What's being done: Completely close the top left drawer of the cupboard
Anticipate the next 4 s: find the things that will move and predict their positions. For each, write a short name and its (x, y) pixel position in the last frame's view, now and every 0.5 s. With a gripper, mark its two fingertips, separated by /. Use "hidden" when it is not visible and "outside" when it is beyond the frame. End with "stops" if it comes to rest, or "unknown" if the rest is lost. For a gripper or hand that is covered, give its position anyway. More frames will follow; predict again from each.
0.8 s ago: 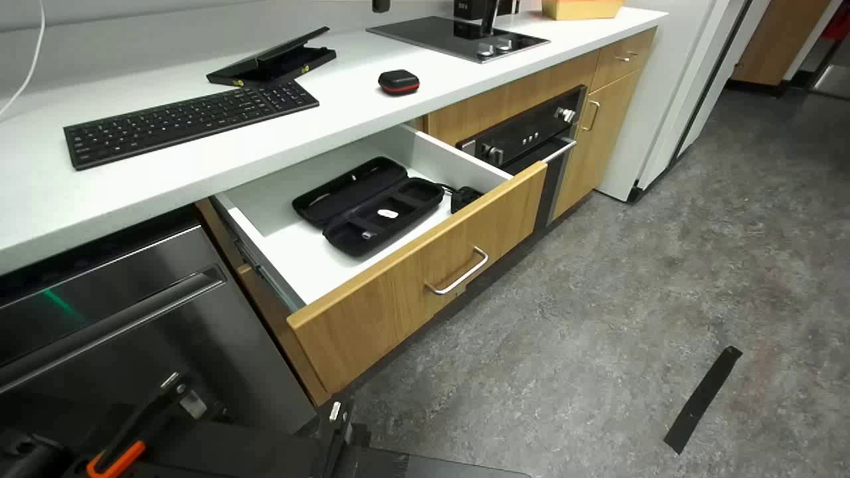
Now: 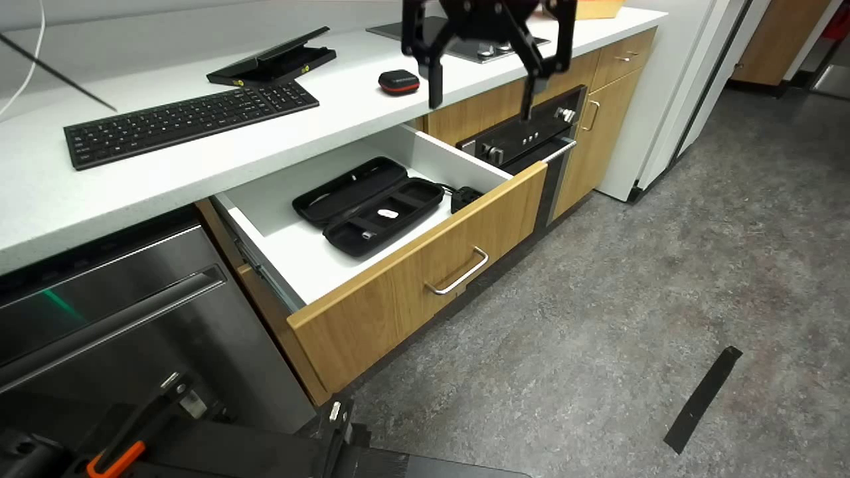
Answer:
wooden drawer with metal handle: (385, 250) (385, 250) (385, 250) (385, 250) (382, 247) (361, 231) (339, 216) (331, 210) (327, 207)
black robot gripper: (434, 108)/(525, 118) (466, 194)/(545, 212) (492, 241)/(563, 262) (516, 270)/(580, 293) (504, 285)/(556, 310) (465, 260)/(509, 283) (423, 224)/(466, 242) (406, 210)/(448, 227) (399, 205)/(439, 222)

